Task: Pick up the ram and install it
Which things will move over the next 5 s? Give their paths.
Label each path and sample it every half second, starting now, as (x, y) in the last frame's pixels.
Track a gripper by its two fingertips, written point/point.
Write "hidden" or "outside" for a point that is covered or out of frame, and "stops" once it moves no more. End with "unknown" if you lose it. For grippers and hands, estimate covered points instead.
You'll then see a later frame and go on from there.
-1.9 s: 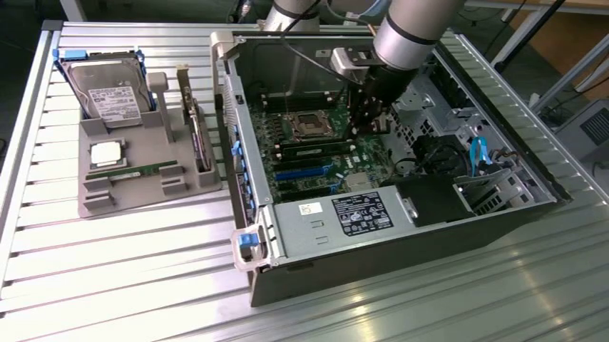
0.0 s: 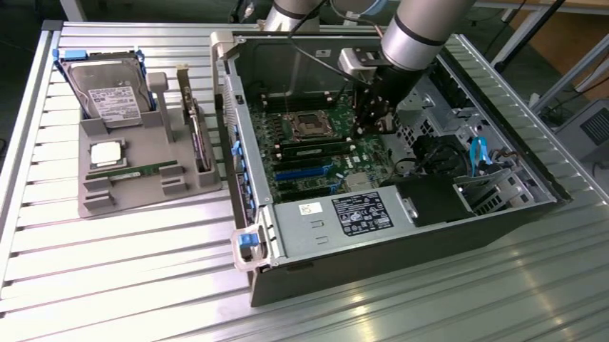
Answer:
black robot gripper: (354, 137)/(353, 133) (350, 142)/(349, 138) (349, 144)/(348, 140) (339, 144)/(338, 140) (317, 143)/(316, 139) (302, 145)/(302, 141) (296, 147)/(296, 143) (297, 147)/(297, 143) (292, 148)/(292, 144) (291, 147)/(291, 143) (299, 143)/(298, 140)

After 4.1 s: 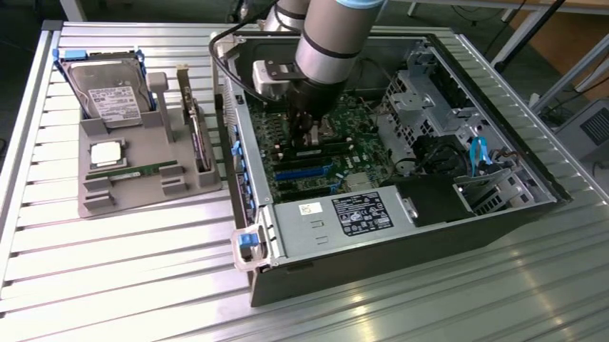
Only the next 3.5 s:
black robot gripper: (291, 148)/(291, 144) (291, 146)/(291, 142) (302, 143)/(302, 139) (321, 138)/(320, 134) (335, 126)/(334, 123) (345, 115)/(344, 112) (359, 109)/(357, 105) (375, 105)/(373, 101)

